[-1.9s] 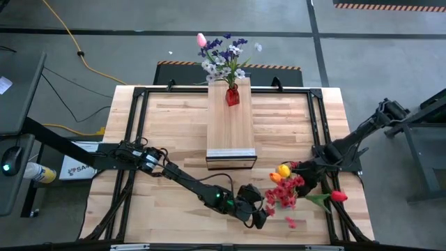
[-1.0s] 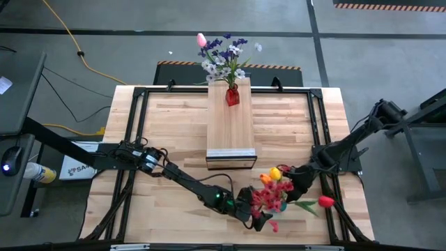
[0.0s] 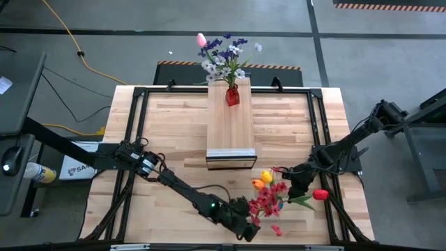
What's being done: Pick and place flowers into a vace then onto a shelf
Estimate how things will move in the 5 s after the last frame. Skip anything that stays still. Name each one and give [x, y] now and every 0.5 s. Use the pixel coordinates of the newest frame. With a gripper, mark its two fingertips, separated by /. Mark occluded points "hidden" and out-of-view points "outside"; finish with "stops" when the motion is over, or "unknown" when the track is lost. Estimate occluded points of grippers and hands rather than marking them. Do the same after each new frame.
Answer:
robot's left gripper: [251, 214]/[260, 228] [234, 213]/[247, 226] [227, 209]/[241, 221] [227, 209]/[241, 221] [227, 210]/[240, 222] [227, 210]/[240, 222] [226, 211]/[240, 223] stops
robot's right gripper: [287, 203]/[287, 201] [295, 193]/[296, 191] [295, 191]/[294, 188] [293, 197]/[292, 196] [292, 198]/[290, 196] [294, 199]/[289, 195] [291, 198]/[283, 188] [284, 206]/[277, 195] [279, 207]/[272, 196] [278, 207]/[272, 195] [276, 210]/[270, 198]

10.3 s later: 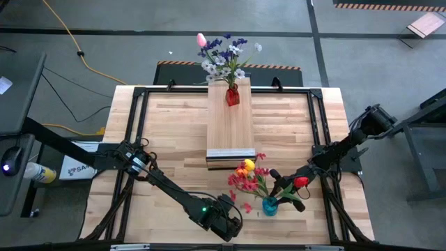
blue glass vase with flowers: [268, 199] [267, 199] [266, 198] [263, 199] [257, 191] [251, 165] [244, 136] [233, 126] [231, 127] [230, 130] [229, 132]
robot's left gripper: [223, 210]/[237, 221] [223, 210]/[237, 221] [223, 210]/[237, 221] [222, 211]/[236, 223] [213, 218]/[227, 229] [213, 218]/[227, 229] [213, 218]/[227, 229] [215, 219]/[229, 231] [218, 221]/[232, 232] stops
robot's right gripper: [270, 207]/[266, 202] [268, 205]/[265, 200] [267, 204]/[264, 199] [264, 206]/[261, 201] [261, 202]/[258, 197] [255, 175]/[253, 169] [248, 136]/[247, 130] [233, 128]/[232, 122] [231, 132]/[230, 126] [232, 133]/[231, 127] [230, 135]/[229, 129]

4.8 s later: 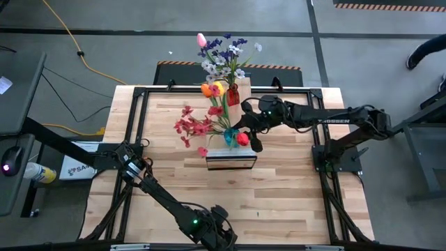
blue glass vase with flowers: [229, 132] [230, 131] [232, 131] [234, 131] [235, 131] [237, 132] stops
robot's right gripper: [230, 135]/[229, 129] [232, 136]/[230, 129] [234, 135]/[233, 127] [237, 137]/[235, 126] [237, 137]/[236, 124] [241, 137]/[239, 124] [240, 139]/[237, 126] [240, 138]/[237, 125] stops

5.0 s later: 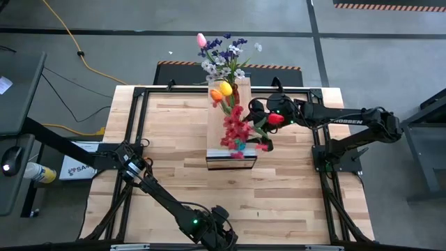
robot's left gripper: [221, 223]/[235, 235] [221, 223]/[235, 234] [221, 223]/[235, 234] [221, 223]/[235, 235] [222, 222]/[236, 233] [223, 209]/[236, 222] [208, 174]/[223, 188] [183, 139]/[199, 153] [173, 133]/[187, 144] [171, 136]/[179, 148] [173, 139]/[178, 151]
robot's right gripper: [242, 140]/[239, 123] [244, 138]/[241, 120] [250, 135]/[248, 117] [260, 122]/[262, 104] [278, 111]/[285, 94] [312, 127]/[314, 109] [332, 138]/[330, 122] [339, 145]/[335, 126] [336, 142]/[332, 123] [316, 146]/[310, 129] [321, 154]/[311, 136]

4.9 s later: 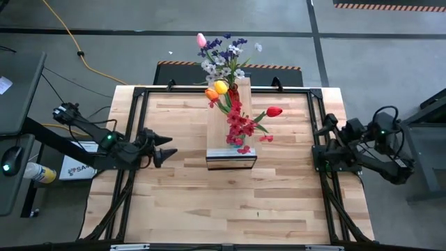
robot's left gripper: [172, 138]/[177, 150] [173, 142]/[178, 155] [172, 140]/[177, 152] [168, 132]/[176, 143] [176, 132]/[182, 143] [173, 123]/[179, 135] [172, 123]/[177, 134] [169, 120]/[177, 130] stops
robot's right gripper: [323, 154]/[313, 136] [311, 154]/[301, 137] [295, 147]/[288, 131] [287, 141]/[284, 125] [288, 143]/[284, 127] [290, 144]/[285, 128] [286, 139]/[284, 124] [284, 135]/[284, 120] stops

